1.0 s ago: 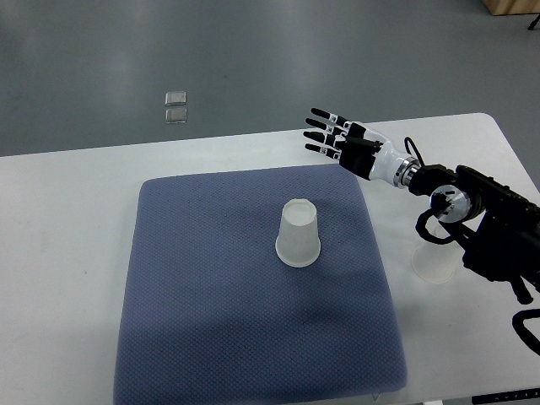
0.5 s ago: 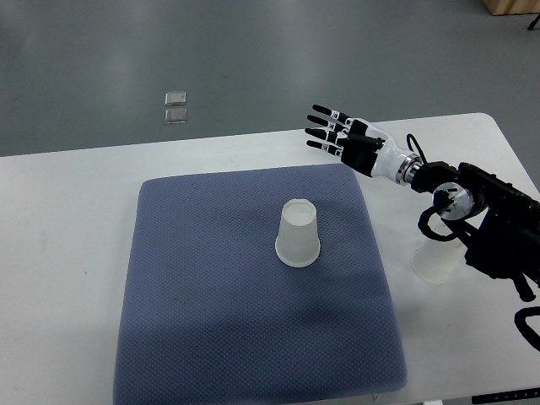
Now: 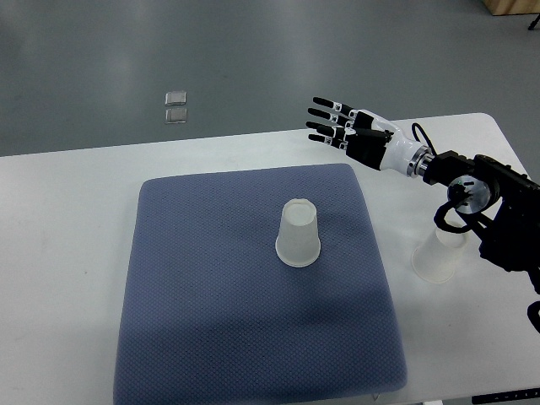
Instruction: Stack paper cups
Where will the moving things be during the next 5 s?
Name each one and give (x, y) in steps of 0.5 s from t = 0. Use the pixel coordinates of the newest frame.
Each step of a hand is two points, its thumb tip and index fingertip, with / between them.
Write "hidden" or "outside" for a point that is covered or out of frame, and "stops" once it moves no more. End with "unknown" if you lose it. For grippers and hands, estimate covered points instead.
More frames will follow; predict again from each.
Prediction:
white paper cup: (439, 252) (439, 252) (439, 252) (439, 252) (439, 252) (439, 252) (439, 252) (439, 252) (437, 250) (431, 246) (417, 225)
five-fingered robot hand: (334, 133)/(313, 100) (369, 117)/(348, 81) (397, 147)/(370, 103) (435, 194)/(397, 145) (469, 240)/(421, 191) (467, 260)/(420, 211) (459, 262)/(416, 213) (453, 264)/(413, 218) (449, 262)/(414, 227) (442, 258)/(413, 232) (427, 234)/(399, 212)

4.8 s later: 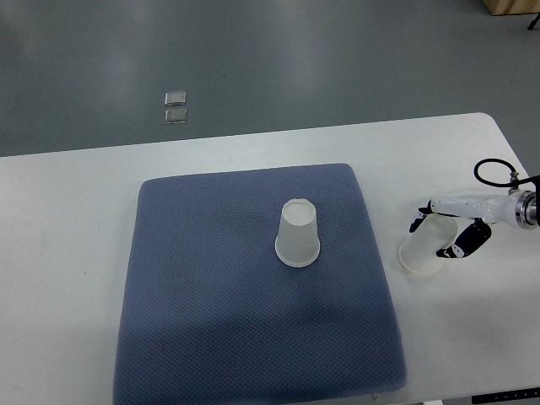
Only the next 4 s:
white paper cup: (427, 244) (402, 197) (349, 189) (296, 182) (298, 190) (299, 198) (300, 209) (298, 229) (298, 229)
five-fingered robot hand: (436, 254)/(410, 231) (413, 206)/(384, 184) (361, 197)/(330, 178) (310, 189)/(276, 173) (311, 197)/(277, 181) (311, 205)/(279, 189) (313, 210)/(276, 189) (316, 192)/(264, 146) (310, 141)/(287, 90)

